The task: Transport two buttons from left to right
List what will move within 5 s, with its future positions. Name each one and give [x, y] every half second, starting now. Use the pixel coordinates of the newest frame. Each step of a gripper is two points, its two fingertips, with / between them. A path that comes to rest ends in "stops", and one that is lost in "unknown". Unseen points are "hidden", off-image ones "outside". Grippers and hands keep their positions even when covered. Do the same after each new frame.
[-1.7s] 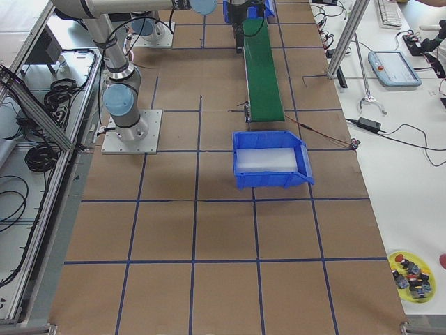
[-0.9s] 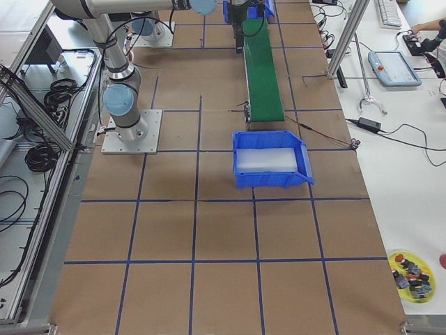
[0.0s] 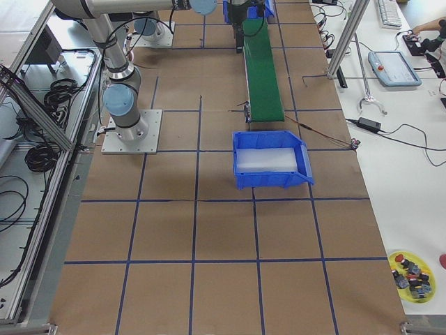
robot's left gripper: outside outside outside outside outside outside outside/[240, 4] [237, 1]/[238, 8] [236, 4]/[237, 10] [234, 8]/[235, 11] [235, 2]/[235, 5]

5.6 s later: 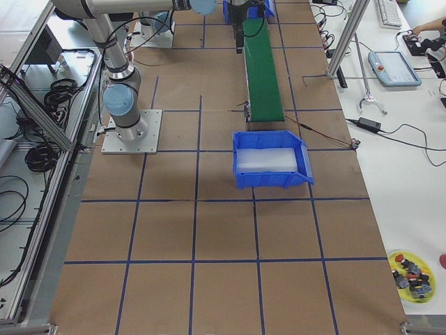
yellow-capped push button: hidden hidden hidden hidden hidden [256, 32] [257, 34] [257, 37] [257, 40] [258, 42] [258, 44]
robot's left gripper: outside outside [251, 3]/[253, 6] [254, 24]/[256, 28] [254, 28]/[256, 32] [255, 16]/[259, 23] outside/[261, 7] outside outside outside outside/[250, 0]

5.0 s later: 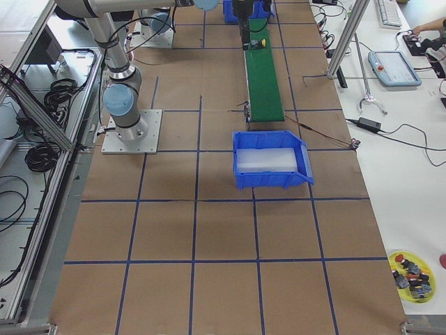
yellow-capped push button: [258, 44] [258, 47] [259, 50] [260, 53] [260, 55] [261, 58] [261, 61] [261, 63] [262, 66] [262, 69] [263, 71]
robot's left gripper: outside/[250, 0] outside/[251, 6] [252, 3]/[252, 10] [253, 5]/[253, 10] [254, 4]/[255, 6] outside outside outside [254, 8]/[255, 11] [257, 20]/[258, 23] [259, 22]/[259, 25]
robot's right gripper: [243, 37]/[246, 51] [246, 43]/[248, 56] [250, 49]/[252, 62] [256, 53]/[258, 67] [261, 56]/[264, 70] [263, 57]/[265, 72] [263, 62]/[266, 77] [263, 65]/[265, 79] [263, 66]/[265, 80] stops

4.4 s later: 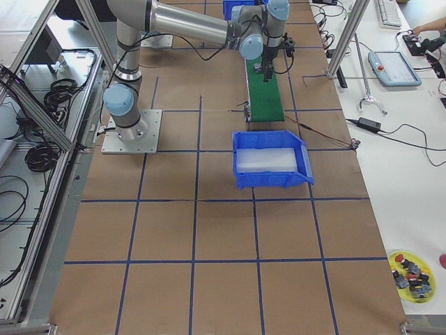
yellow-capped push button: [262, 68] [263, 71] [263, 74] [264, 77] [264, 80] [264, 83] [264, 85] [265, 88] [266, 91] [267, 93] [270, 96]
robot's left gripper: [257, 19]/[257, 22] [258, 22]/[259, 25] [259, 19]/[260, 24] [256, 8]/[258, 16] outside/[248, 5] outside/[241, 0] stops
robot's right gripper: [263, 67]/[265, 81] [264, 68]/[266, 83] [266, 70]/[269, 84] [265, 73]/[267, 87] [264, 75]/[266, 89] [263, 76]/[265, 90] [265, 77]/[266, 91] [266, 79]/[267, 93] [265, 83]/[266, 96] [265, 91]/[266, 101] [270, 91]/[271, 97]

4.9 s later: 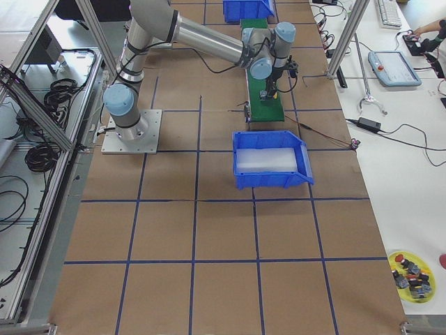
yellow-capped push button: [268, 95] [274, 98] [275, 108] [261, 139] [253, 157] [251, 161] stops
red-capped push button: hidden hidden hidden [262, 53] [262, 54] [263, 57] [263, 60] [263, 62] [264, 65] [265, 68] [265, 71]
robot's right gripper: [267, 93]/[268, 99] [276, 91]/[277, 97] [271, 110]/[273, 117] [257, 141]/[259, 149] [252, 155]/[254, 163] [249, 159]/[250, 167] [246, 160]/[248, 168] [248, 154]/[251, 168] [252, 151]/[255, 168] [263, 133]/[268, 150] [270, 98]/[271, 114]

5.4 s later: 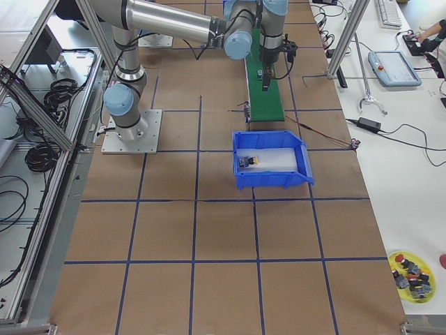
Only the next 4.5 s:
red-capped push button: [266, 74] [266, 77] [267, 80] [267, 83] [268, 86] [269, 89] [271, 93] [276, 98] [280, 102] [280, 130]
robot's right gripper: [266, 77]/[265, 90] [263, 72]/[262, 86] [262, 74]/[261, 87] [264, 72]/[267, 85] [268, 74]/[271, 87] [267, 80]/[270, 94] [266, 89]/[269, 99] [268, 92]/[270, 98] [279, 100]/[281, 107] [278, 131]/[280, 139]

